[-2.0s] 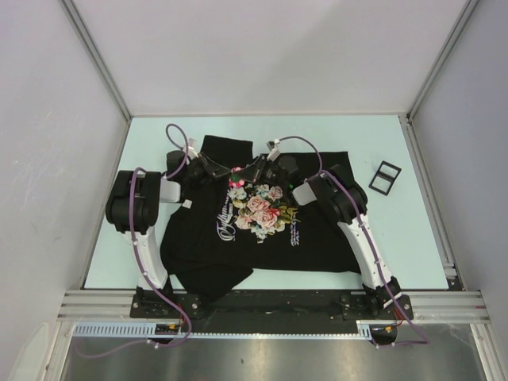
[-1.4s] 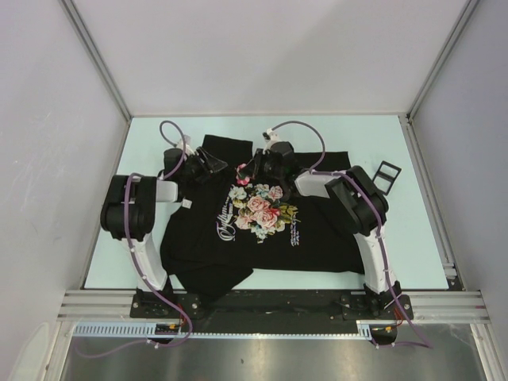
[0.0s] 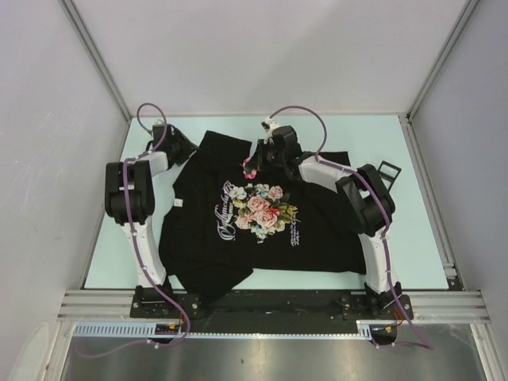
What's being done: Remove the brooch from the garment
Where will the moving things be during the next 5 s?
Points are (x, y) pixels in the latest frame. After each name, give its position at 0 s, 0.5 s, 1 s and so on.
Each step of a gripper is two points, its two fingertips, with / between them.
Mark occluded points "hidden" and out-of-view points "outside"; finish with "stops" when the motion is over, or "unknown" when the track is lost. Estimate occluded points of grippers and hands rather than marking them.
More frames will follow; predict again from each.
pink flower brooch: (250, 168) (261, 166) (272, 156) (282, 147) (281, 147) (277, 149) (276, 150) stops
robot's left gripper: (189, 157)/(197, 147) (229, 148)/(239, 145) (253, 154)/(259, 151) (272, 155)/(276, 152) (272, 152)/(274, 150) (269, 154)/(271, 151) (269, 152)/(269, 152) stops
robot's right gripper: (250, 165)/(250, 165) (260, 163)/(260, 163) (282, 147)/(282, 147) (283, 141)/(283, 141) (279, 142)/(279, 142) (276, 145)/(276, 145) (275, 146)/(275, 146) stops

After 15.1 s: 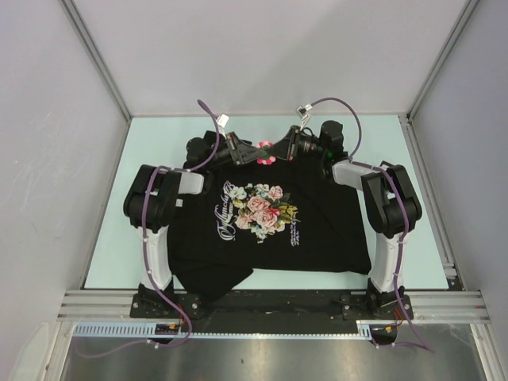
robot's left gripper: (265, 151)/(266, 152) (266, 153)/(266, 153) (266, 154)/(266, 153) (266, 155)/(266, 153) (266, 157)/(266, 156) (265, 159)/(264, 158) (264, 161)/(264, 159) (264, 162)/(263, 160) (264, 160)/(263, 157) (256, 162)/(256, 157) (253, 148)/(257, 149)

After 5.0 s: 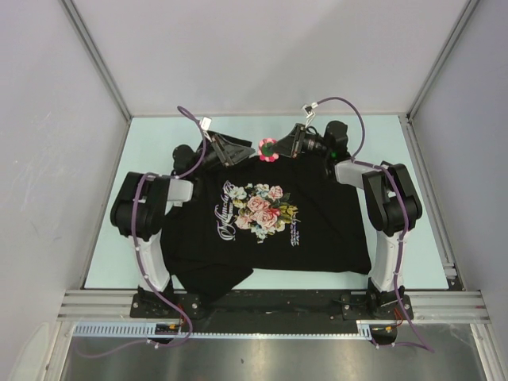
robot's left gripper: (252, 149)/(254, 149) (258, 146)/(264, 148) (261, 151)/(267, 152) (262, 149)/(267, 150) (262, 147)/(265, 147) (261, 146)/(265, 147) (262, 146)/(265, 147) (264, 146)/(265, 146) stops

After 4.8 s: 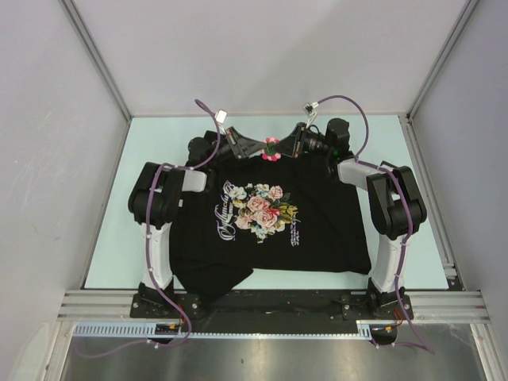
pink flower brooch: (271, 149) (271, 150) (271, 150) (270, 150) (270, 152) (270, 152) (267, 154) (261, 158) (260, 158) (266, 155) (269, 156)
robot's left gripper: (267, 145)/(267, 145) (267, 146)/(268, 146) (267, 145)/(267, 145) (266, 146)/(266, 146) (267, 147)/(267, 147) (268, 148)/(268, 148) (268, 148)/(268, 148) (271, 149)/(270, 149) (262, 157)/(261, 156) (246, 149)/(248, 150) (243, 155)/(249, 154)
robot's right gripper: (269, 148)/(270, 147) (269, 149)/(270, 149) (269, 148)/(269, 148) (268, 149)/(268, 149) (267, 150)/(268, 150) (268, 152)/(268, 151) (266, 152)/(267, 152) (262, 156)/(263, 155) (255, 159)/(255, 158) (267, 152)/(268, 152) (269, 154)/(269, 154)

